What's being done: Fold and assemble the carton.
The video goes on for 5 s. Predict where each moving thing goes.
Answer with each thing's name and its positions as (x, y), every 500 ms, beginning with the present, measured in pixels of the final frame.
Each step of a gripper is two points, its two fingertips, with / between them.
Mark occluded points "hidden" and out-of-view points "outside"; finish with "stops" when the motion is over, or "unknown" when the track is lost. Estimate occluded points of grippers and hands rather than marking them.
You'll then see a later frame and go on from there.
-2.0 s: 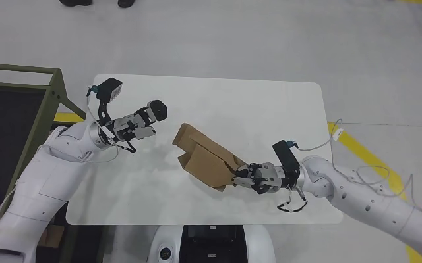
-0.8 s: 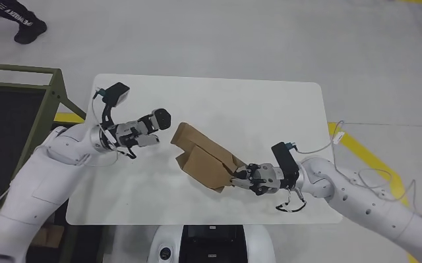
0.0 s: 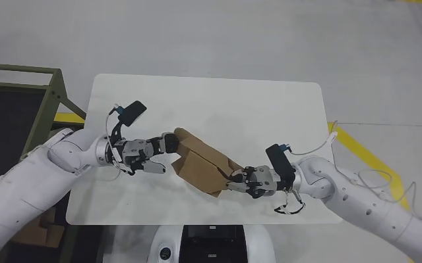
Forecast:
brown cardboard carton: (204, 163) (203, 164) (202, 164) (201, 164) (201, 164) (201, 164) (201, 164) (198, 160) (193, 148) (189, 132) (192, 130)
robot's left gripper: (178, 141)/(162, 172) (180, 144)/(164, 173) (185, 152)/(169, 181) (188, 156)/(172, 185) (191, 157)/(175, 185) (194, 157)/(178, 185) (195, 164)/(189, 176) (193, 169)/(192, 170) (191, 154)/(191, 154) (186, 135)/(185, 135) (183, 129)/(183, 129)
robot's right gripper: (225, 185)/(225, 184) (224, 185)/(224, 185) (224, 184)/(224, 184) (224, 185)/(224, 184) (223, 185)/(223, 184) (222, 185)/(222, 184) (223, 184)/(222, 184) (223, 184)/(223, 183) (232, 196)/(224, 163) (247, 197)/(238, 150) (242, 195)/(239, 148)

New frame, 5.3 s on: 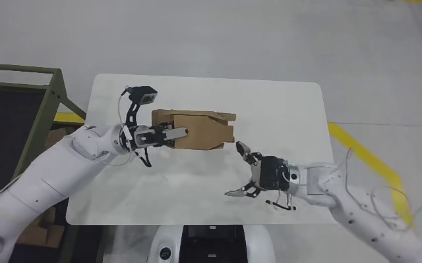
robot's right gripper: (225, 197)/(232, 146) (224, 186)/(246, 136) (249, 189)/(249, 134) (250, 185)/(242, 134) (248, 180)/(234, 133) (246, 176)/(225, 130) (241, 190)/(220, 135) (221, 197)/(207, 138) (205, 195)/(200, 136) (200, 202)/(195, 142) (204, 204)/(198, 140)

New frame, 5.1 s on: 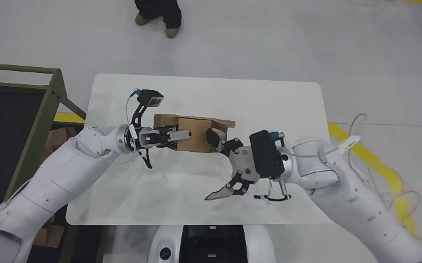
brown cardboard carton: (195, 133) (196, 133) (198, 134) (198, 136) (199, 139) (200, 141) (200, 141) (199, 143) stops
robot's left gripper: (192, 134)/(192, 134) (192, 134)/(192, 134) (194, 134)/(194, 134) (194, 136)/(194, 136) (194, 139)/(193, 139) (196, 142)/(196, 142) (197, 141)/(197, 141) (197, 141)/(197, 141) (197, 142)/(197, 142) stops
robot's right gripper: (207, 203)/(203, 137) (225, 212)/(227, 147) (223, 192)/(240, 135) (220, 164)/(250, 116) (223, 157)/(254, 112) (217, 152)/(247, 108) (207, 158)/(234, 111) (203, 160)/(228, 112) (206, 160)/(231, 111) (223, 182)/(239, 127) (219, 192)/(229, 135)

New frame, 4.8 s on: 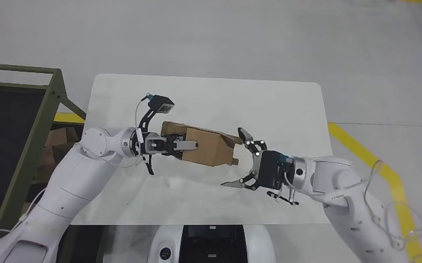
robot's right gripper: (222, 188)/(233, 132) (215, 200)/(222, 143) (206, 198)/(214, 143) (199, 197)/(206, 141) (196, 195)/(203, 140) (197, 192)/(206, 136) (220, 187)/(240, 134) (228, 165)/(246, 124) (233, 159)/(246, 123) (232, 158)/(240, 126) (231, 154)/(237, 125)

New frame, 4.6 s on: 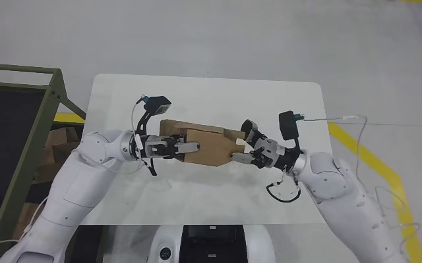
robot's right gripper: (231, 158)/(238, 126) (231, 156)/(236, 126) (227, 148)/(228, 132) (228, 150)/(227, 136) (225, 149)/(225, 139) (224, 149)/(223, 140) (221, 151)/(221, 143) (217, 151)/(217, 143) (213, 154)/(212, 147) (208, 156)/(208, 147) (217, 158)/(217, 142)

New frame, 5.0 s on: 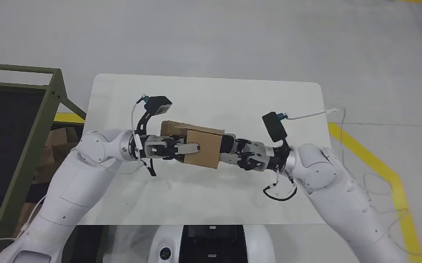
brown cardboard carton: (195, 145) (194, 143) (195, 143) (197, 143) (199, 143) (194, 144) (190, 145) (188, 150) (187, 150) (190, 149) (192, 152)
robot's left gripper: (200, 148)/(200, 148) (200, 147)/(200, 147) (206, 144)/(206, 145) (210, 144)/(210, 145) (209, 157)/(209, 157) (201, 162)/(201, 163) (196, 158)/(196, 159) (192, 161)/(192, 162) (191, 163)/(191, 164) (194, 163)/(194, 164) (198, 157)/(195, 171)
robot's right gripper: (217, 158)/(217, 142) (230, 157)/(228, 140) (240, 178)/(240, 139) (244, 186)/(243, 138) (244, 186)/(243, 138) (244, 186)/(243, 138) (244, 186)/(243, 138) (249, 182)/(250, 135) stops

